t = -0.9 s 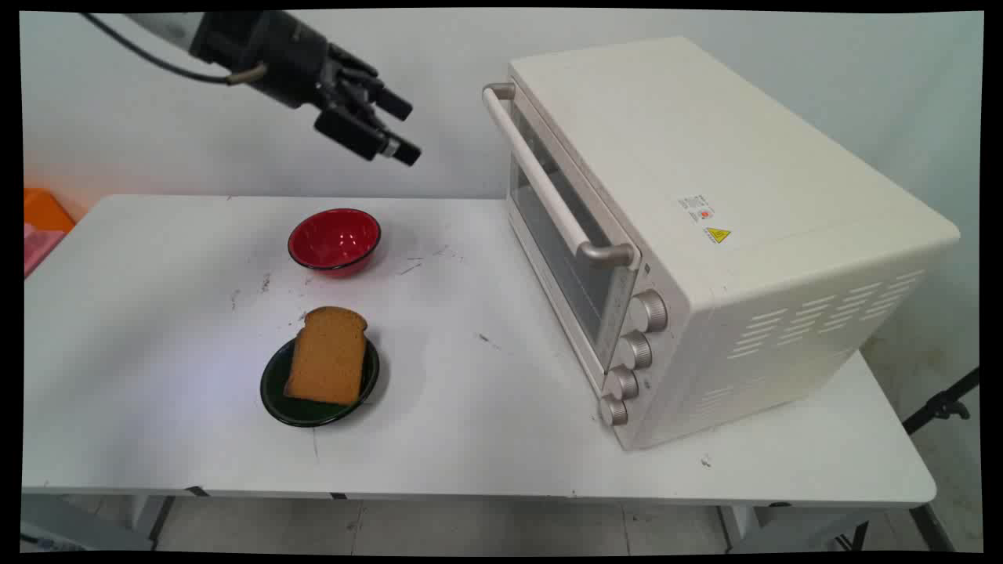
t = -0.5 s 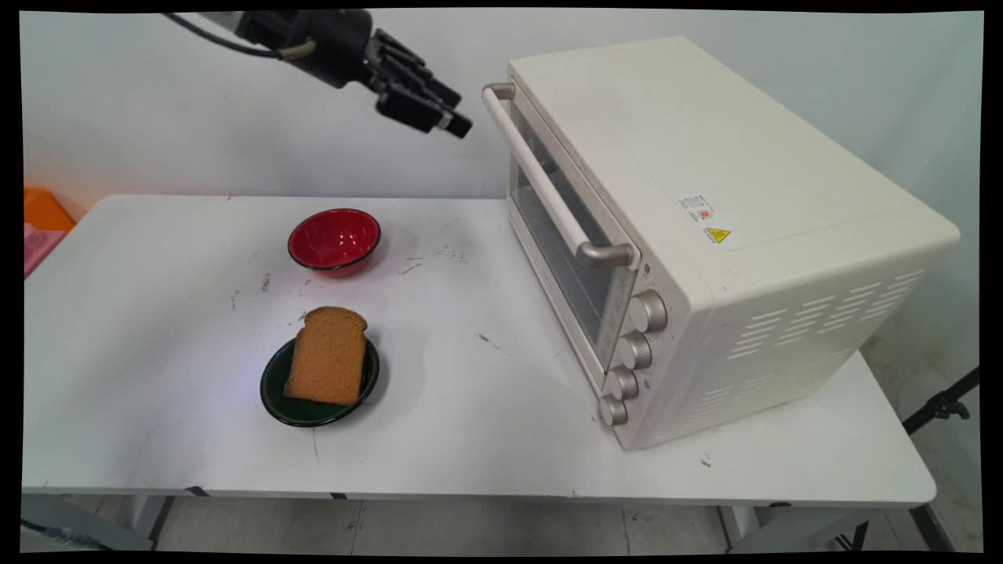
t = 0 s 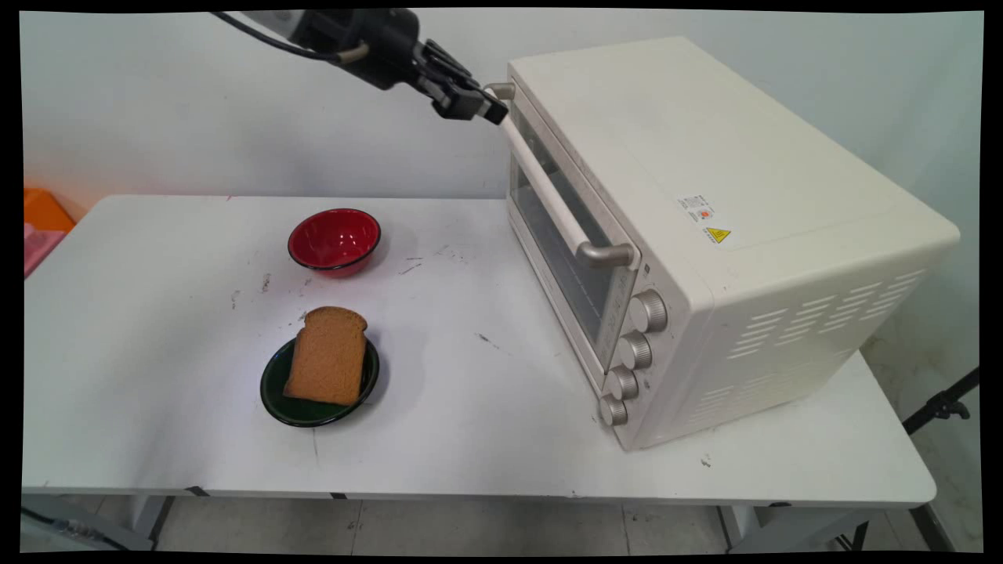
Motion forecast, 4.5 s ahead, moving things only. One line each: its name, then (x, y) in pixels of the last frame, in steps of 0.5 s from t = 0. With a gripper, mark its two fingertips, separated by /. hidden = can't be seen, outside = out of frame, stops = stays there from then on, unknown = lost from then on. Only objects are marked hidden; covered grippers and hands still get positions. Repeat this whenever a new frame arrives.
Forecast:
glass oven door with handle: (561, 224) (561, 224) (561, 224) (558, 225) (549, 227) (539, 230) (522, 239) (504, 248) (489, 260) (477, 272)
black robot gripper: (501, 117)/(483, 97) (531, 131)/(514, 113) (540, 143)/(523, 125) (541, 155)/(524, 137) (527, 165)/(512, 148) (510, 176)/(497, 160) (485, 194)/(472, 178) (460, 212)/(448, 196) (436, 232)/(426, 216) (414, 249)/(406, 234)

